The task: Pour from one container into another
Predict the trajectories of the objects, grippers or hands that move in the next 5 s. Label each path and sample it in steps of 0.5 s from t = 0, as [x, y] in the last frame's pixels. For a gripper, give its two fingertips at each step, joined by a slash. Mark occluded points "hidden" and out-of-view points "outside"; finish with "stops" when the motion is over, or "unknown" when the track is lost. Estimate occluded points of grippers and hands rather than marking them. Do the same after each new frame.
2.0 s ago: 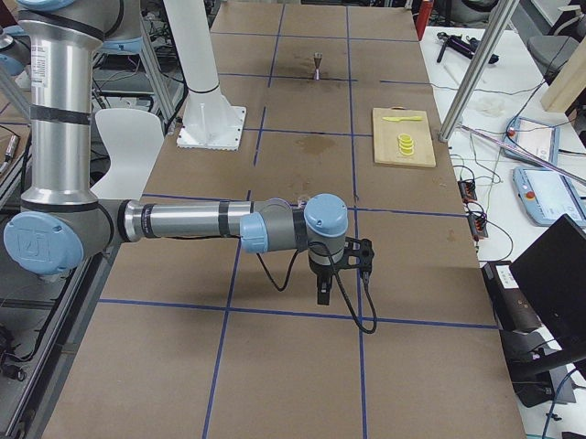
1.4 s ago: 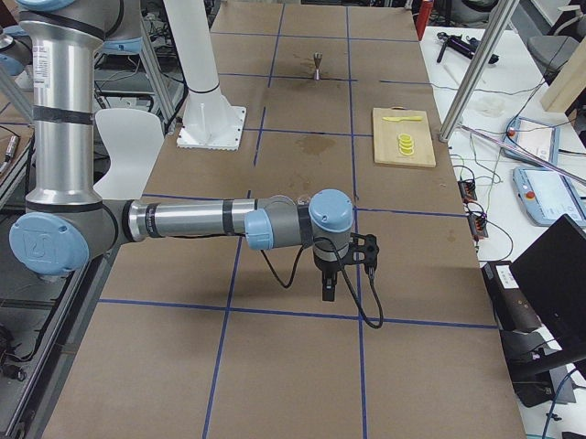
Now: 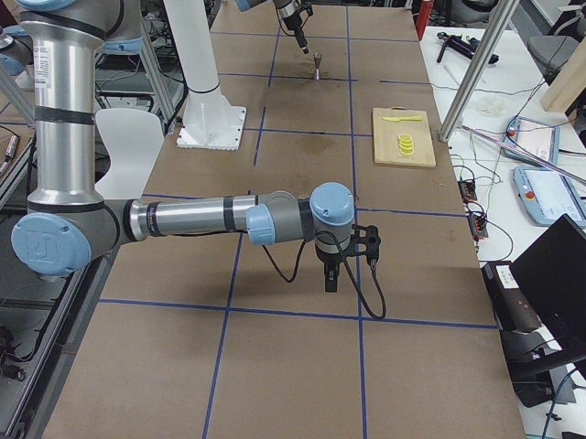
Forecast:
robot's left gripper: [305, 50]/[306, 57] [303, 56]/[304, 65] [308, 60]/[311, 69] [314, 67]/[317, 77] [317, 66]/[320, 75] [319, 68]/[321, 75] [319, 69]/[321, 75] [320, 69]/[321, 72] [321, 67]/[322, 69] stops
robot's right gripper: [333, 255]/[332, 286] [335, 238]/[334, 267] [333, 213]/[329, 239] [328, 196]/[323, 220] [325, 189]/[320, 213] [324, 187]/[318, 210] [324, 186]/[318, 209] [324, 186]/[318, 209] [320, 179]/[314, 200] [304, 168]/[300, 188] [296, 170]/[294, 190]

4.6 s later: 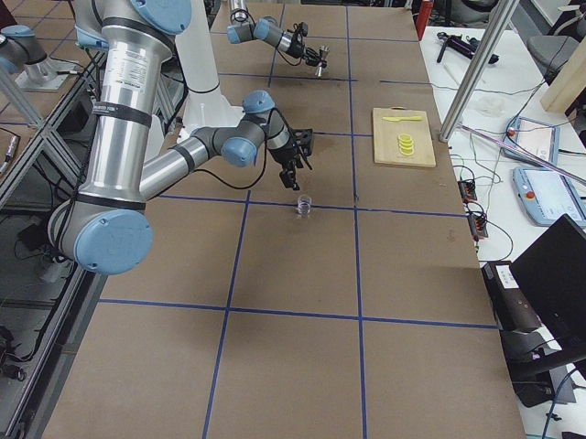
robot's right gripper: [301, 169]/[298, 190] [295, 170]/[295, 189] [298, 184]/[299, 203] [300, 185]/[301, 204] [299, 188]/[301, 206] [301, 194]/[303, 212] [302, 194]/[305, 211] [303, 197]/[305, 214] stops

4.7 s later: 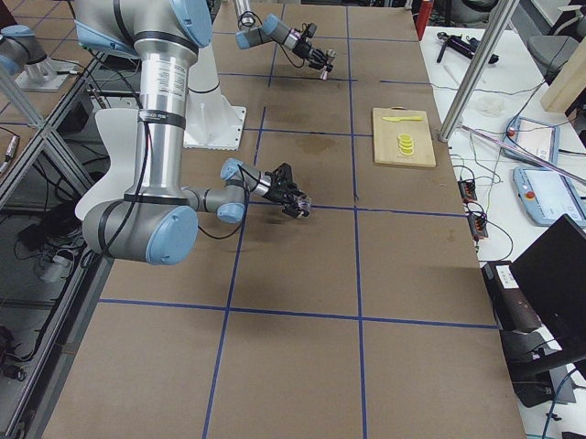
metal jigger: [327, 64] [327, 64] [328, 65] [327, 68] [326, 74] [323, 83] [319, 92] [315, 100] [312, 103] [309, 105] [309, 106]
small clear glass cup: [304, 205] [305, 204] [306, 203] [311, 194] [321, 178] [323, 155] [323, 130] [323, 112] [321, 106] [320, 101] [320, 99]
robot's left gripper: [331, 72]/[330, 74] [331, 72]/[330, 74] [331, 72]/[330, 74] [332, 73]/[331, 75] [330, 82]/[329, 84] [324, 92]/[322, 94] [319, 101]/[317, 104] [316, 108]/[313, 110] [313, 112]/[310, 114] stops
robot's right gripper: [307, 199]/[309, 215] [307, 199]/[309, 214] [310, 203]/[311, 212] [315, 195]/[318, 204] [324, 178]/[327, 187] [329, 156]/[334, 163] [328, 134]/[335, 138] [324, 112]/[331, 115] [323, 105]/[331, 107] [321, 102]/[330, 102] [318, 104]/[327, 103]

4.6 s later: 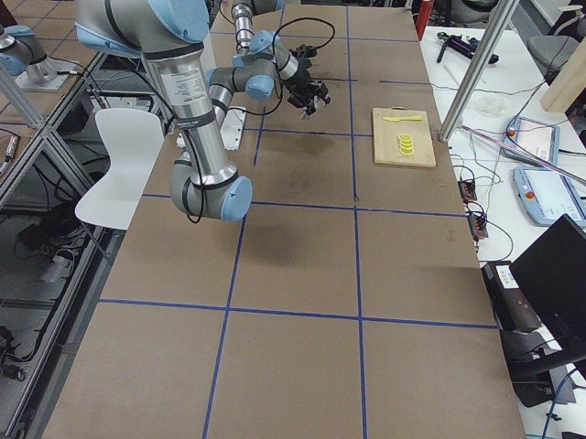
small clear glass cup: [320, 100] [321, 99] [322, 98] [323, 96] [328, 94] [328, 93] [327, 92] stops
robot's right gripper: [320, 103]/[329, 102] [317, 104]/[327, 103] [318, 102]/[328, 101] [323, 100]/[332, 97] [327, 98]/[337, 94] [329, 98]/[339, 92] [329, 98]/[338, 92] [325, 98]/[334, 92] [326, 98]/[335, 90] stops

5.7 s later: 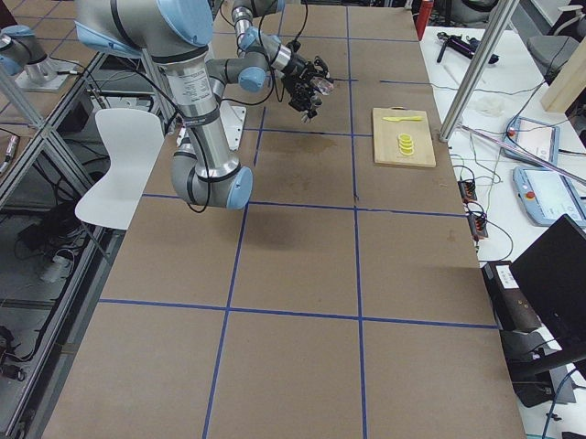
metal jigger: [309, 108] [309, 108] [310, 107] [312, 107] [316, 103] [326, 94] [332, 81] [337, 65] [338, 52] [337, 41] [331, 48]
small clear glass cup: [324, 86] [322, 84] [326, 86] [329, 89] [332, 97] [334, 113] [330, 129] [322, 145] [322, 158] [325, 170] [327, 176]
robot's left gripper: [314, 119]/[311, 121] [314, 118]/[311, 120] [315, 118]/[311, 120] [315, 117]/[312, 119] [318, 115]/[315, 117] [324, 109]/[322, 111] [341, 89]/[338, 92] [343, 73]/[341, 76] [339, 58]/[339, 61] [340, 47]/[341, 49] [334, 53]/[335, 55]
robot's right gripper: [325, 93]/[333, 83] [324, 90]/[332, 81] [325, 87]/[333, 79] [329, 88]/[337, 81] [334, 100]/[342, 97] [337, 113]/[344, 114] [334, 125]/[340, 130] [326, 144]/[328, 154] [329, 159]/[328, 170] [332, 171]/[332, 182] [334, 178]/[333, 189]

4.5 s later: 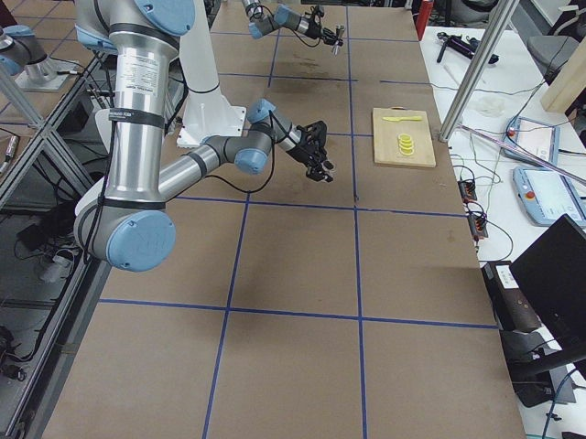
metal jigger: [338, 40] [332, 48] [325, 56] [322, 61] [321, 63] stops
small clear glass cup: [325, 170] [327, 176] [329, 181] [330, 185] [330, 186] [330, 186] [329, 186] [329, 186] [326, 188] [322, 191] [315, 192]
robot's left gripper: [340, 47]/[341, 49] [335, 52]/[335, 54] [328, 61]/[329, 63] [326, 66]/[326, 68] [324, 68]/[325, 70] [324, 68]/[324, 71] [324, 67]/[324, 72] [320, 64]/[320, 74] [314, 66]/[312, 76] [305, 62]/[302, 71] [299, 58]/[293, 66]
robot's right gripper: [332, 170]/[331, 181] [334, 178]/[333, 189] [336, 181]/[335, 193] [337, 184]/[336, 195] [336, 185]/[335, 197] [336, 185]/[336, 196] [336, 185]/[335, 197] [336, 185]/[335, 196] [334, 187]/[334, 198] [329, 192]/[328, 202] [320, 191]/[319, 201]

